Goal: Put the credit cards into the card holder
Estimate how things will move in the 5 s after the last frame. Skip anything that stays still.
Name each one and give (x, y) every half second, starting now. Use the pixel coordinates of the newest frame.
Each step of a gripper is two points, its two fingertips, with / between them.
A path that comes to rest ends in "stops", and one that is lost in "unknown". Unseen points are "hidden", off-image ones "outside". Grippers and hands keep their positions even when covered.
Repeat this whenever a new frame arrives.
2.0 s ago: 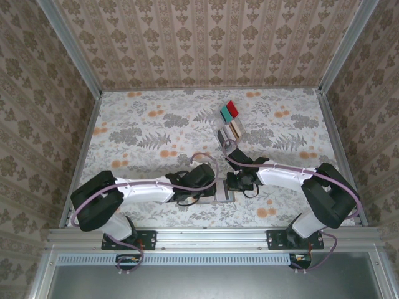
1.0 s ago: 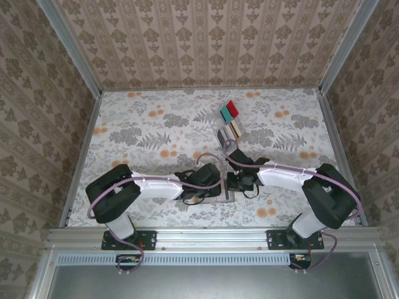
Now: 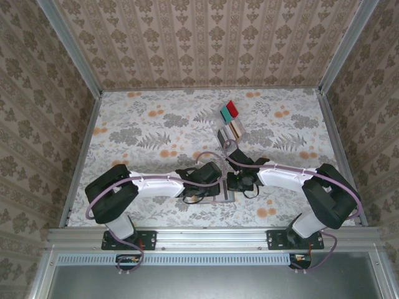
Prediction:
taupe folding card holder: (214, 191) (214, 191) (215, 191) (215, 191) (215, 191) (215, 191) (216, 191) (217, 190) (221, 189) (224, 188) (225, 188)
robot's left gripper: (213, 189)/(216, 189) (215, 189)/(218, 189) (210, 183)/(218, 183) (185, 176)/(195, 172) (189, 182)/(199, 178) (191, 186)/(201, 181) (194, 187)/(203, 183) (197, 184)/(204, 181) (213, 174)/(220, 172) (221, 177)/(227, 174) (221, 177)/(229, 174)
robot's right gripper: (231, 187)/(233, 187) (231, 187)/(233, 187) (231, 186)/(233, 187) (229, 176)/(234, 177) (232, 183)/(237, 183) (233, 186)/(238, 187) (235, 189)/(239, 189) (234, 188)/(239, 189) (233, 187)/(238, 188) (244, 177)/(250, 179) (241, 183)/(246, 185)

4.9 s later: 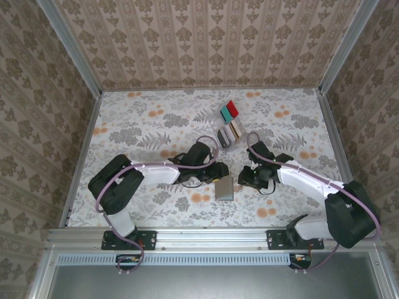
robot's left gripper: (221, 177)/(228, 174) (221, 178)/(229, 175) (215, 178)/(223, 177) (214, 185)/(221, 184) (215, 186)/(222, 185) (215, 186)/(222, 185) (215, 186)/(221, 185) (215, 186)/(221, 185) (215, 185)/(221, 185) (186, 160)/(202, 159) (117, 151)/(140, 147)
robot's right gripper: (241, 183)/(247, 184) (243, 185)/(245, 185) (243, 185)/(244, 185) (242, 184)/(242, 184) (235, 181)/(236, 181) (230, 184)/(231, 184) (230, 184)/(230, 184) (229, 185)/(229, 185) (228, 184)/(230, 185) (258, 145)/(279, 150) (269, 139)/(290, 140)

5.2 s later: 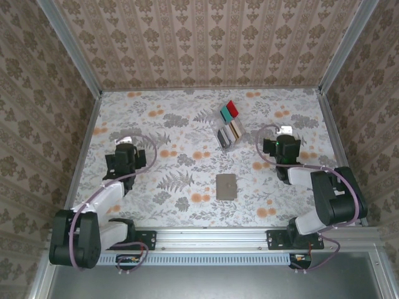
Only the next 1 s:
robot's left gripper: (114, 155)/(137, 152) (118, 148)/(139, 146) (117, 145)/(139, 143)

